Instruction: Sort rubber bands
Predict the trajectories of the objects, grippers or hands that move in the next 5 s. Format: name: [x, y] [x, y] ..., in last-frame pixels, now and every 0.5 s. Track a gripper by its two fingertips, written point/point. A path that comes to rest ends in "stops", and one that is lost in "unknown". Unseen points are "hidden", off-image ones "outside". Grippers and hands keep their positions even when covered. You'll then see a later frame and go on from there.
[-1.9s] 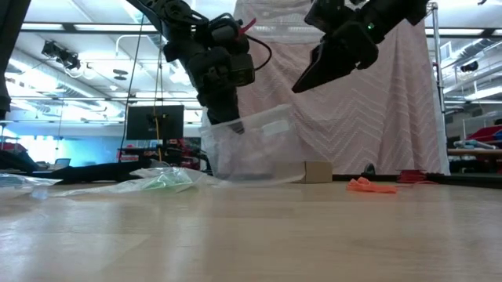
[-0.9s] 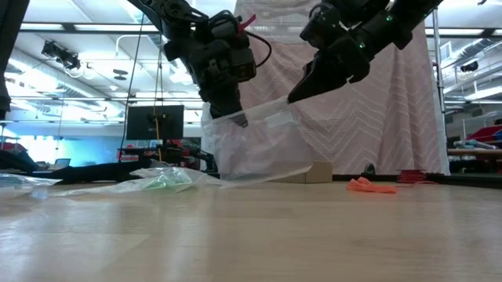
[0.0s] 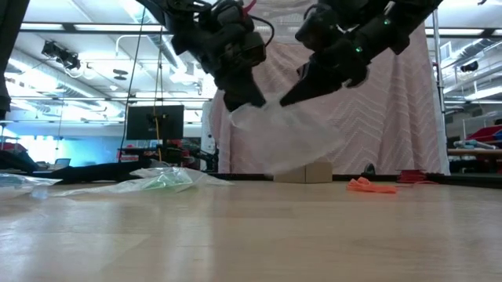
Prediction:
clear plastic zip bag: [284, 133] [282, 118] [281, 117] [280, 126] [280, 135] [275, 140] [268, 140] [268, 139] [272, 138] [276, 137] [277, 137]
robot's left gripper: [264, 107]/[264, 107] [278, 94]/[278, 94] [284, 90]/[284, 90] [283, 96]/[283, 96] [279, 102]/[279, 102] [260, 120]/[260, 120] [249, 125]/[249, 125] [256, 121]/[256, 121] stops
robot's right gripper: [280, 101]/[280, 101] [266, 109]/[266, 109] [266, 110]/[266, 110] [269, 110]/[269, 110] [270, 111]/[270, 111] [270, 112]/[272, 111] [294, 105]/[298, 101] [299, 90]/[300, 86] [298, 100]/[299, 97] [291, 95]/[291, 95] [293, 98]/[293, 98]

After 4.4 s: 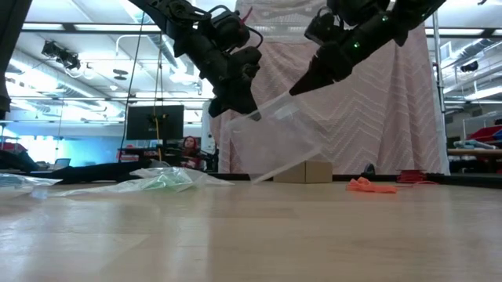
clear plastic zip bag: [275, 137] [276, 137] [278, 137] [273, 139] [273, 142] [274, 140] [274, 137] [265, 112] [253, 81] [246, 63] [246, 63]
robot's left gripper: [258, 119]/[259, 119] [258, 119]/[258, 119] [265, 113]/[265, 112] [264, 114]/[265, 113] [268, 109]/[273, 106] [253, 71]/[258, 66] [209, 75]/[209, 67] [190, 84]/[191, 77] [190, 83]/[191, 76] [194, 65]/[193, 56] [195, 57]/[192, 46]
robot's right gripper: [290, 93]/[290, 93] [293, 97]/[293, 97] [294, 106]/[294, 106] [296, 108]/[296, 108] [298, 110]/[298, 110] [300, 114]/[300, 114] [289, 100]/[289, 100] [275, 73]/[275, 73] [267, 37]/[267, 37] [262, 18]/[262, 18] [262, 20]/[262, 20]

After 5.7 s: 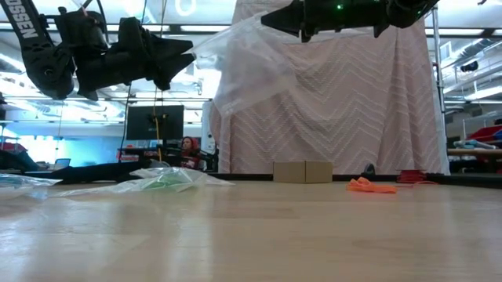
clear plastic zip bag: [246, 63] [247, 60] [248, 58] [248, 58] [248, 59] [254, 60] [253, 74] [258, 74] [247, 73] [247, 96] [265, 116]
robot's left gripper: [196, 55]/[193, 43] [196, 51]/[193, 41] [205, 50]/[201, 42] [204, 48]/[202, 42] [202, 43]/[202, 42] [215, 40]/[214, 40] [230, 60]/[230, 60] [240, 60]/[240, 59] [253, 48]/[253, 48] [243, 75]/[243, 75] [238, 90]/[238, 90]
robot's right gripper: [262, 20]/[262, 20] [261, 15]/[261, 15] [261, 12]/[261, 12] [261, 13]/[261, 13] [260, 17]/[260, 17] [259, 24]/[259, 24] [243, 52]/[243, 52] [243, 57]/[243, 57] [245, 61]/[245, 61] [255, 88]/[256, 89] [291, 129]/[294, 132]

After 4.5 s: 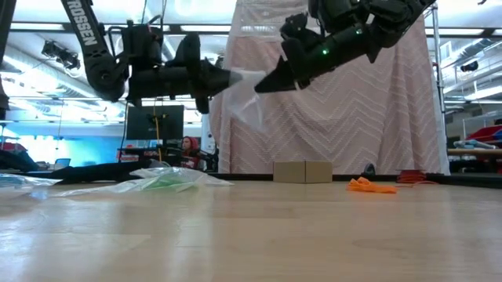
clear plastic zip bag: [247, 96] [265, 116] [267, 124] [264, 129] [265, 126] [267, 125] [267, 125] [270, 122] [273, 115] [272, 107] [271, 102]
orange rubber band: [361, 183] [361, 183] [361, 183] [361, 183] [361, 183] [351, 171] [304, 113] [253, 47] [252, 51] [249, 57] [249, 63]
robot's left gripper: [243, 75]/[243, 75] [238, 90]/[238, 90] [238, 95]/[238, 95] [235, 100]/[235, 99] [235, 96]/[235, 95] [235, 95]/[235, 94] [235, 95]/[235, 95] [237, 89]/[237, 89] [239, 87]/[239, 86] [238, 77]/[238, 77] [237, 76]/[237, 76]
robot's right gripper: [255, 88]/[256, 89] [291, 129]/[294, 132] [352, 157]/[355, 160] [366, 174]/[374, 175] [360, 184]/[368, 184] [358, 179]/[358, 179] [304, 107]/[304, 107] [256, 47]/[256, 47] [248, 39]/[248, 39] [244, 47]/[244, 47] [249, 57]/[249, 57]

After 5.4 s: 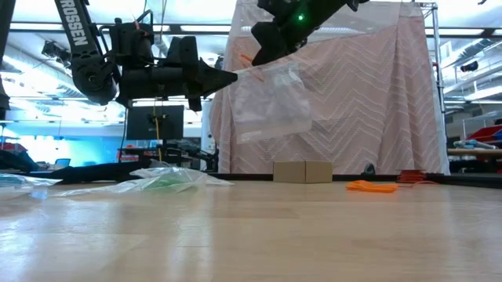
orange rubber band: [252, 67] [255, 87] [255, 101] [256, 103] [257, 104] [257, 105] stops
robot's right gripper: [254, 64]/[254, 64] [261, 57]/[265, 55] [329, 98]/[333, 98] [361, 167]/[366, 167] [370, 186]/[376, 185] [360, 178]/[365, 178] [363, 182]/[368, 181] [363, 185]/[368, 185] [366, 185]/[371, 184] [367, 195]/[372, 194] [355, 164]/[355, 164]

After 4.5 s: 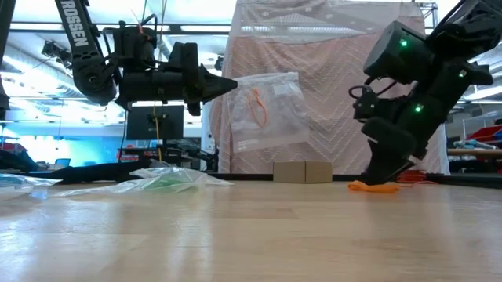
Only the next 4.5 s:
clear plastic zip bag: [268, 112] [268, 112] [268, 112] [268, 113] [268, 115] [268, 115] [270, 113] [265, 112] [260, 112] [254, 111]
orange rubber band: [371, 186] [371, 186] [372, 186] [369, 185] [365, 175] [335, 124] [289, 51] [273, 46] [266, 58] [258, 69]
robot's right gripper: [367, 195]/[372, 194] [355, 164]/[355, 164] [363, 159]/[364, 160] [379, 197]/[382, 196] [364, 169]/[364, 169] [338, 140]/[338, 140] [276, 29]/[276, 29] [254, 52]/[254, 52] [254, 64]/[254, 64] [258, 74]/[258, 74]

